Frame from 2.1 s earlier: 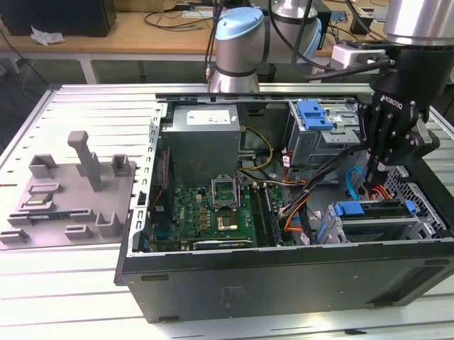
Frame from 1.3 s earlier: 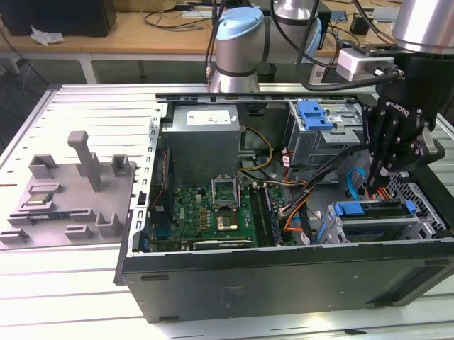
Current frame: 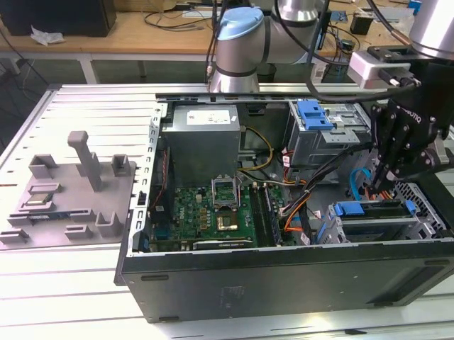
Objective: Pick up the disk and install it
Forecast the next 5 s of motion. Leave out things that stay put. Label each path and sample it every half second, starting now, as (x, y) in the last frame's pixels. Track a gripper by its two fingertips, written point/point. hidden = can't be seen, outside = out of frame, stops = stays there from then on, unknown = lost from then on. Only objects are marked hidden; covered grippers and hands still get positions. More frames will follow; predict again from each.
gripper: (381, 185)/(383, 188) (382, 186)/(384, 190) (384, 189)/(386, 192) (384, 191)/(386, 194) (384, 190)/(386, 193) (384, 191)/(386, 194) (384, 191)/(386, 195) stops

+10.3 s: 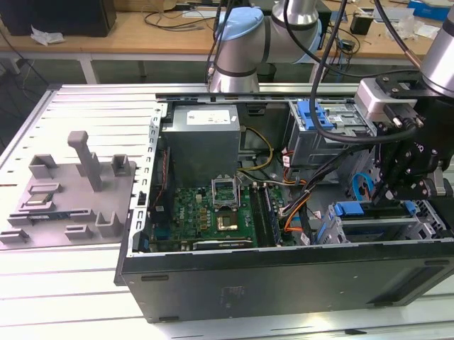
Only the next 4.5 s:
gripper: (380, 200)/(382, 204) (380, 200)/(382, 204) (380, 200)/(382, 204) (380, 199)/(382, 203) (380, 190)/(388, 205) (380, 186)/(388, 201) (378, 185)/(385, 199) (378, 188)/(379, 188) (375, 183)/(375, 183) (372, 182)/(372, 183)

